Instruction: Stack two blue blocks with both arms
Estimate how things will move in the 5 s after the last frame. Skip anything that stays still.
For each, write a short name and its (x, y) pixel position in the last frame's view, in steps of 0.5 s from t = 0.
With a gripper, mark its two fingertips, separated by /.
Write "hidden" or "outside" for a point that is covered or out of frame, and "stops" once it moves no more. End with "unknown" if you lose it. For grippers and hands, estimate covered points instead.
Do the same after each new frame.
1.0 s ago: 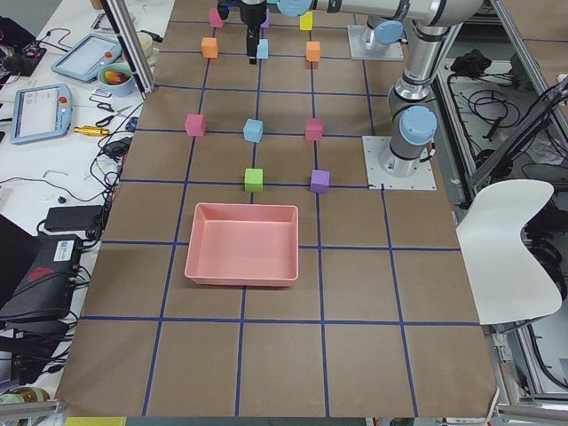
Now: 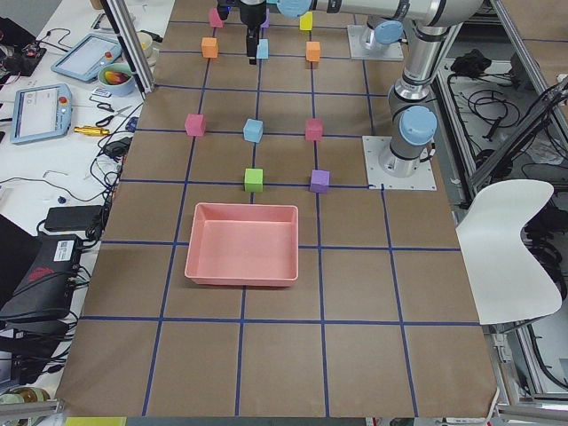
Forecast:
light blue block: (261, 49) (261, 49) (261, 49) (261, 49) hidden hidden hidden hidden (240, 48) (226, 64) (224, 80)
left gripper: outside outside outside outside outside outside outside outside (238, 50)/(239, 44) (225, 66)/(225, 60) (222, 83)/(223, 76)
right gripper: (253, 64)/(253, 57) (253, 65)/(253, 57) (254, 67)/(254, 59) (256, 69)/(256, 62) (257, 82)/(257, 75) (258, 95)/(258, 87) (255, 108)/(256, 100) (251, 121)/(254, 112) (249, 130)/(253, 121) (250, 134)/(254, 125) (251, 135)/(254, 127)

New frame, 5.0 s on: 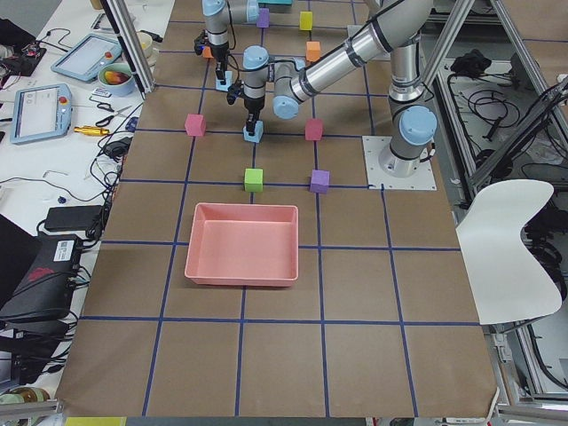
light blue block: (253, 130) (250, 128) (248, 126) (240, 112) (230, 95) (225, 85) (222, 79) (219, 72) stops
right gripper: (251, 135)/(254, 127) (249, 132)/(251, 124) (246, 128)/(249, 120) (238, 115)/(240, 107) (229, 99)/(231, 91) (224, 89)/(225, 81) (221, 82)/(222, 74) (218, 75)/(219, 68) (217, 76)/(218, 67) (214, 74)/(215, 66) (209, 71)/(210, 63)

